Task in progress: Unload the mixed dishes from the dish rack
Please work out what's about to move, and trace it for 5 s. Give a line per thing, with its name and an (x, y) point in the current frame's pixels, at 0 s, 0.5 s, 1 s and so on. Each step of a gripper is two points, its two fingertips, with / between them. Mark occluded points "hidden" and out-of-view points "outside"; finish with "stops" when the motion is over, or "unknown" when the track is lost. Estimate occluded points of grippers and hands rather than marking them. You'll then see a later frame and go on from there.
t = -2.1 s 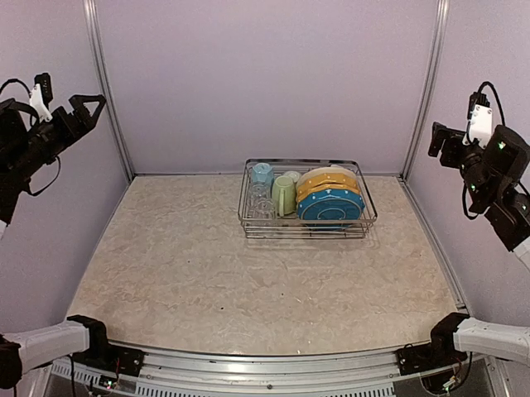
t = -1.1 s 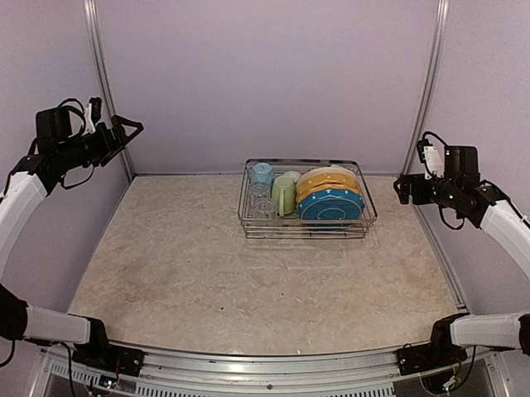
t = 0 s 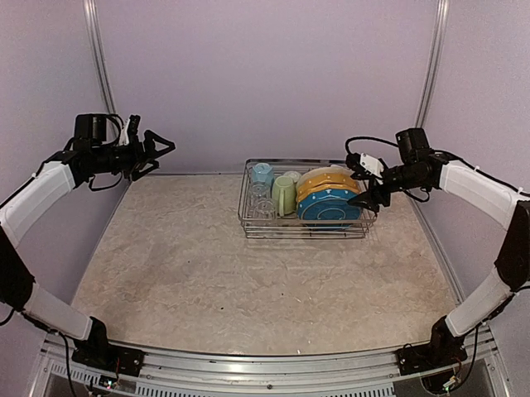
blue polka-dot plate: (330, 209) (330, 209) (330, 209) (330, 207) (330, 204) (326, 193) (324, 193) (307, 226) (291, 259) (280, 282) (282, 290)
robot's left gripper: (159, 163)/(174, 147) (160, 166)/(175, 149) (162, 170)/(178, 153) (164, 171)/(179, 153) (165, 171)/(179, 153) (165, 171)/(179, 153) (167, 171)/(181, 153) (166, 171)/(180, 153) (165, 171)/(180, 152) (166, 169)/(180, 150) (166, 166)/(179, 147)
robot's right gripper: (349, 202)/(352, 179) (341, 208)/(341, 195) (338, 210)/(337, 200) (336, 206)/(335, 200) (335, 202)/(334, 197) (333, 190)/(331, 185) (334, 185)/(333, 179) (310, 222)/(309, 213) (294, 289)/(292, 281) (281, 310)/(278, 297) (285, 336)/(280, 297)

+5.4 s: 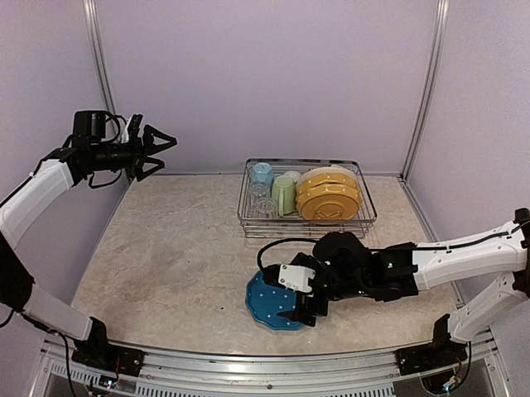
yellow polka-dot plate: (329, 203) (329, 203) (329, 203) (329, 203) (329, 203) (329, 203) (329, 203) (330, 201) (332, 198) (333, 194) (325, 191)
robot's left gripper: (163, 163)/(175, 142) (160, 160)/(171, 137) (154, 158)/(164, 134) (165, 157)/(177, 137) (167, 161)/(179, 140) (172, 162)/(183, 141) (175, 164)/(186, 143) (176, 165)/(187, 144) (178, 165)/(188, 143) stops
robot's right gripper: (278, 315)/(284, 274) (285, 244)/(318, 217) (328, 196)/(363, 182) (337, 199)/(356, 185) (338, 205)/(347, 180) (339, 209)/(343, 187) (334, 210)/(335, 197) (332, 206)/(332, 200) (333, 205)/(333, 200) (337, 196)/(338, 191) (331, 189)/(332, 184)

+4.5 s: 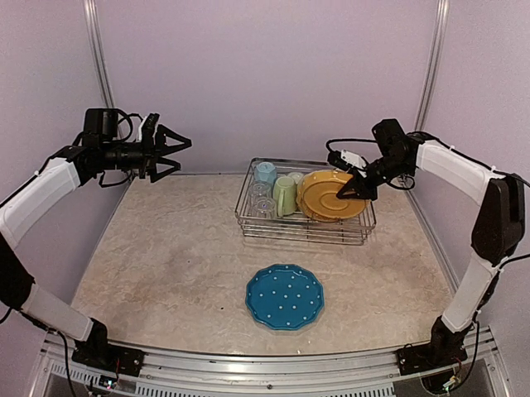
yellow polka-dot plate: (333, 194) (326, 188) (295, 244) (287, 272) (284, 275) (281, 284) (283, 292) stops
robot's right gripper: (337, 196)/(338, 191) (331, 190)/(332, 184) (299, 246)/(298, 238) (291, 282)/(290, 274) (288, 287)/(287, 278) (286, 308)/(283, 289) (293, 331)/(287, 295) (290, 295)/(298, 253) (312, 217)/(339, 189) (334, 198)/(351, 174) (343, 194)/(348, 169)

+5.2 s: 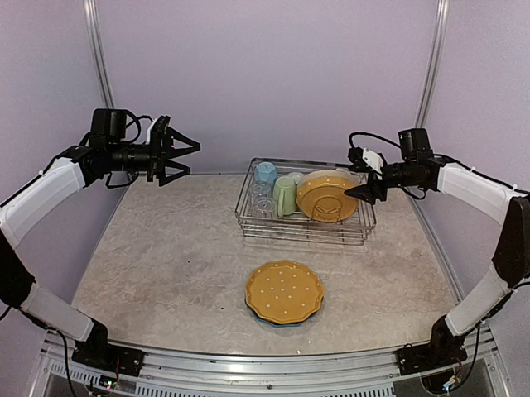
yellow polka-dot plate: (329, 198) (329, 198) (329, 198) (329, 198) (328, 198) (328, 198) (329, 197) (328, 195) (322, 205) (302, 237) (283, 270)
robot's left gripper: (190, 170)/(199, 147) (190, 169)/(199, 147) (190, 169)/(199, 146) (190, 169)/(199, 146) (191, 169)/(199, 146) (192, 169)/(200, 147) (193, 170)/(202, 147) (194, 170)/(203, 148) (194, 170)/(203, 148) (195, 174)/(206, 152) (196, 177)/(207, 155)
robot's right gripper: (346, 193)/(350, 170) (345, 193)/(347, 175) (341, 196)/(343, 182) (338, 191)/(339, 180) (332, 198)/(333, 191) (332, 197)/(332, 192) (334, 194)/(334, 189) (335, 187)/(335, 183) (323, 197)/(323, 192) (299, 274)/(298, 266) (284, 285)/(284, 277)

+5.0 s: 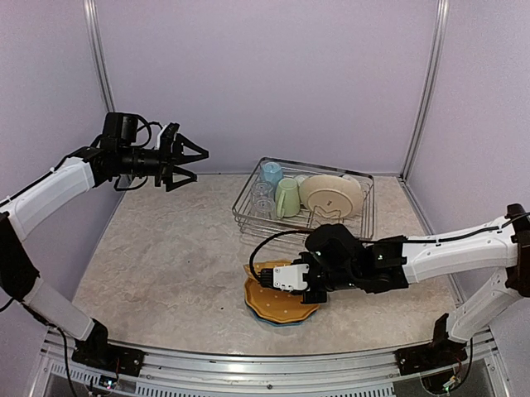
yellow polka-dot plate: (282, 273) (282, 281) (284, 287) stops
robot's right gripper: (282, 285)/(282, 277) (287, 307)/(286, 290) (290, 330)/(285, 290) (292, 264)/(316, 228) (305, 203)/(335, 180) (327, 182)/(351, 164) (332, 185)/(343, 171) (328, 196)/(330, 191) (328, 196)/(329, 194) (328, 196)/(332, 188) (334, 194)/(340, 187)

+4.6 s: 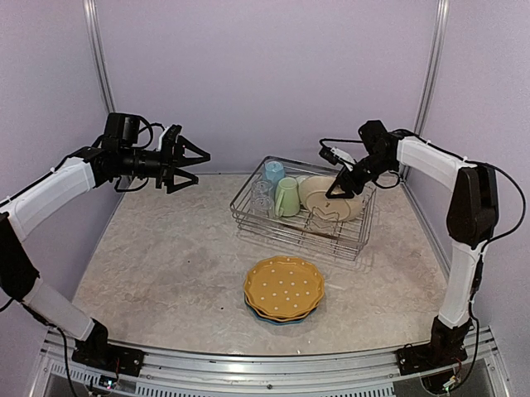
cream plate: (331, 198) (331, 198) (331, 198) (331, 199) (331, 199) (332, 189) (326, 181) (302, 204) (282, 245) (276, 268) (280, 284)
robot's left gripper: (198, 179)/(209, 158) (198, 179)/(209, 158) (199, 181)/(210, 159) (199, 181)/(210, 159) (199, 181)/(210, 159) (199, 181)/(210, 159) (199, 181)/(210, 159) (196, 177)/(208, 157) (190, 173)/(204, 154) (183, 157)/(198, 139) (177, 151)/(191, 134)
robot's right gripper: (328, 196)/(333, 188) (335, 193)/(340, 187) (329, 197)/(331, 194) (329, 190)/(330, 190) (329, 187)/(329, 187) (330, 170)/(330, 170) (322, 163)/(323, 162) (289, 201)/(289, 200) (264, 232)/(265, 231) (263, 276)/(264, 274) (263, 308)/(268, 298)

